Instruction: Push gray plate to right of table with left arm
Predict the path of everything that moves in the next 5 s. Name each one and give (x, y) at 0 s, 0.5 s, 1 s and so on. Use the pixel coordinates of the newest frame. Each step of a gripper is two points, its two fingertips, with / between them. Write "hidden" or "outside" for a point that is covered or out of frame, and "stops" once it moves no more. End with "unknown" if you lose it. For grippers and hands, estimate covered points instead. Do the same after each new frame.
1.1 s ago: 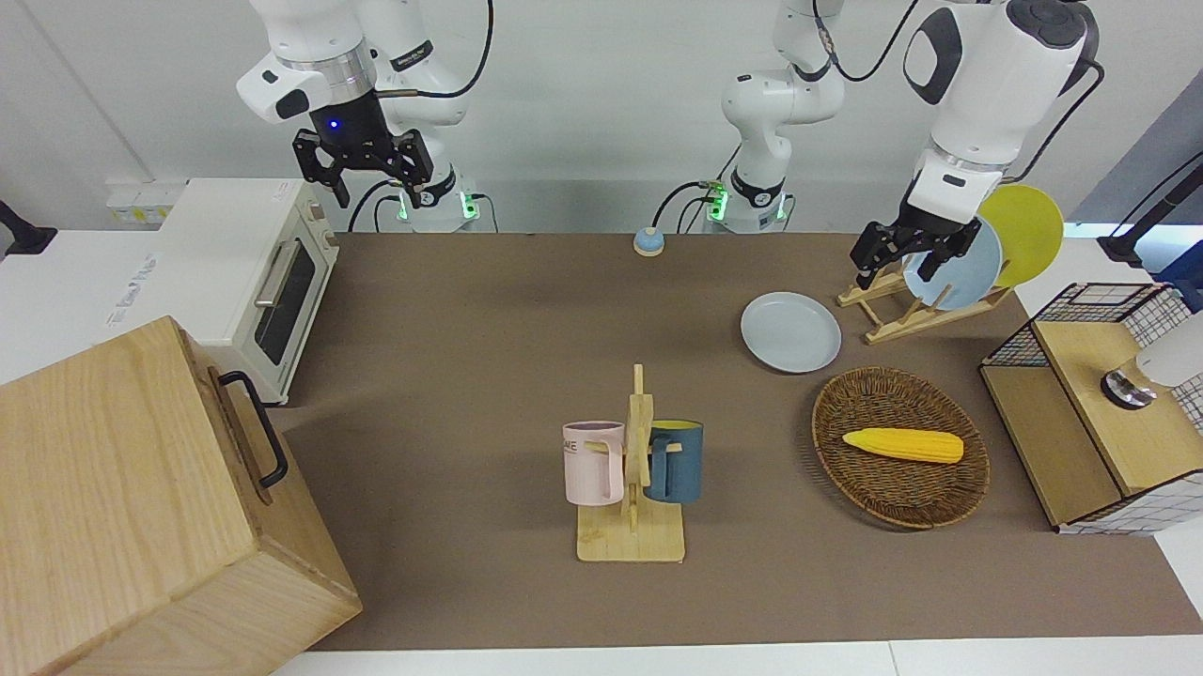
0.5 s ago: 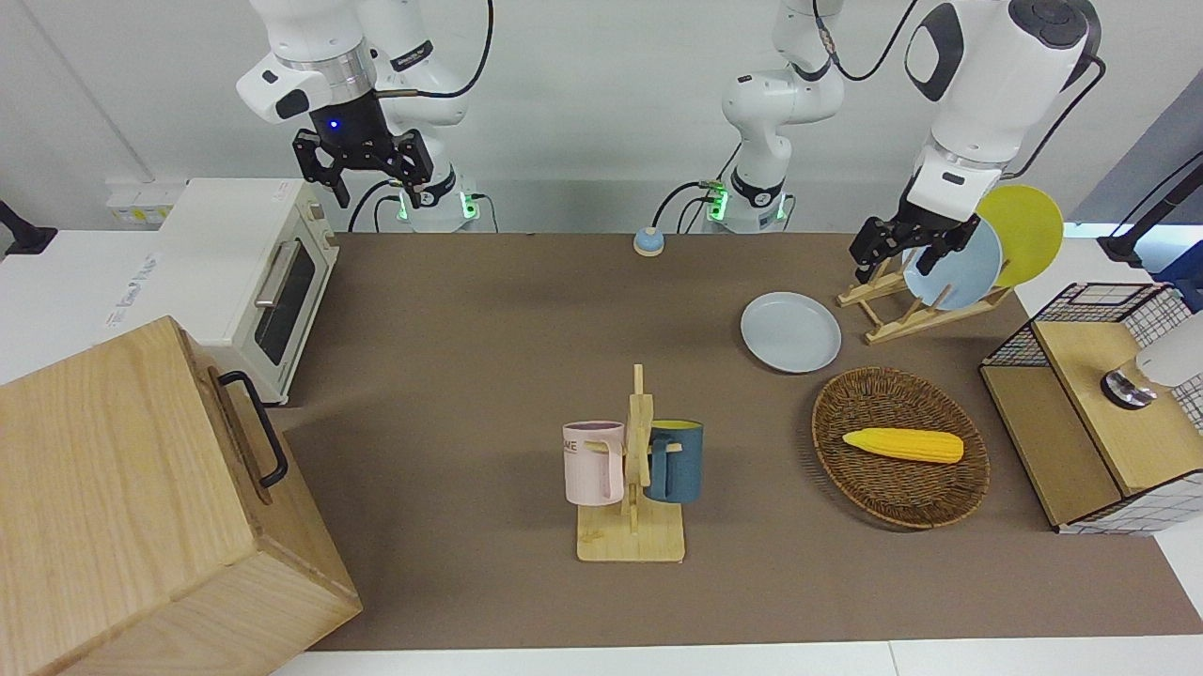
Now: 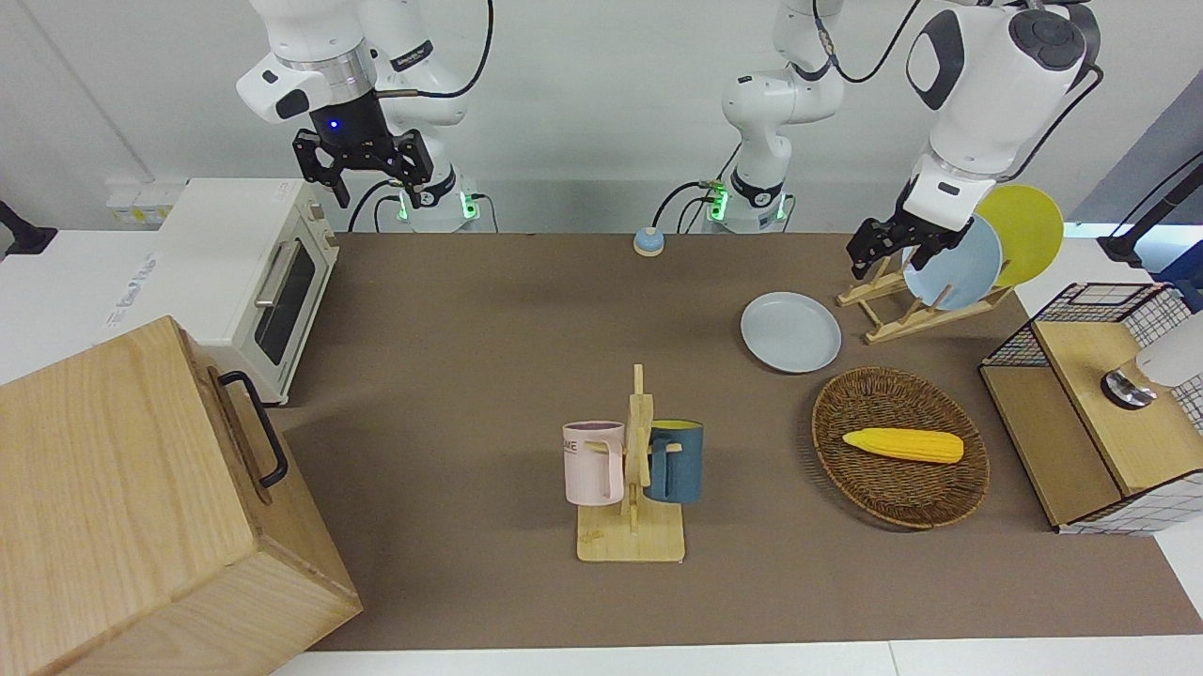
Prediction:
robot's left gripper: (859, 274)/(914, 265) (843, 290)/(893, 282) (848, 308)/(893, 302) (832, 314)/(870, 308) (827, 314)/(865, 308) (824, 312)/(861, 306) (814, 315)/(850, 309) (818, 317)/(842, 313) (818, 318)/(832, 315) (823, 317)/(825, 317) (812, 318)/(813, 317)

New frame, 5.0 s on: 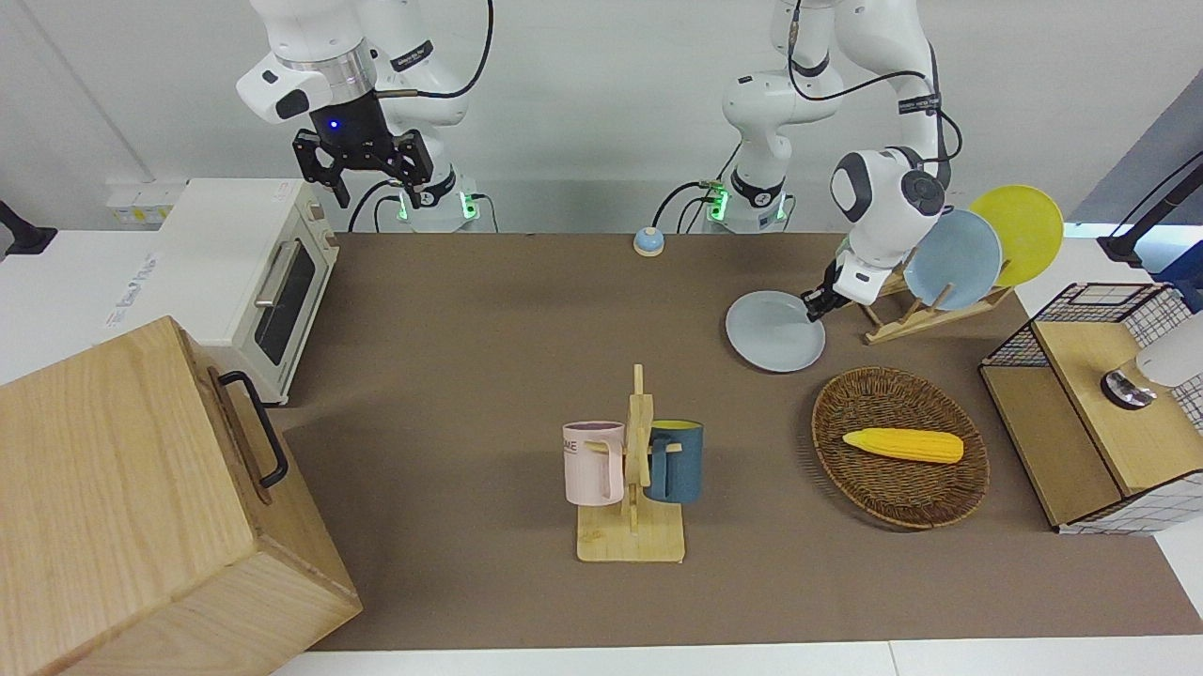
gray plate: (774, 330) (745, 330) (701, 329) (663, 326) (619, 322) (572, 318) (543, 315) stops
robot's left gripper: (812, 318)/(813, 317) (780, 317)/(781, 317) (738, 315)/(739, 314) (697, 309)/(698, 309) (652, 304)/(653, 304) (601, 299)/(602, 298) (575, 297)/(576, 297) (569, 300)/(573, 299) (574, 304)/(605, 288) (714, 312)/(753, 300) (832, 303)/(882, 294)

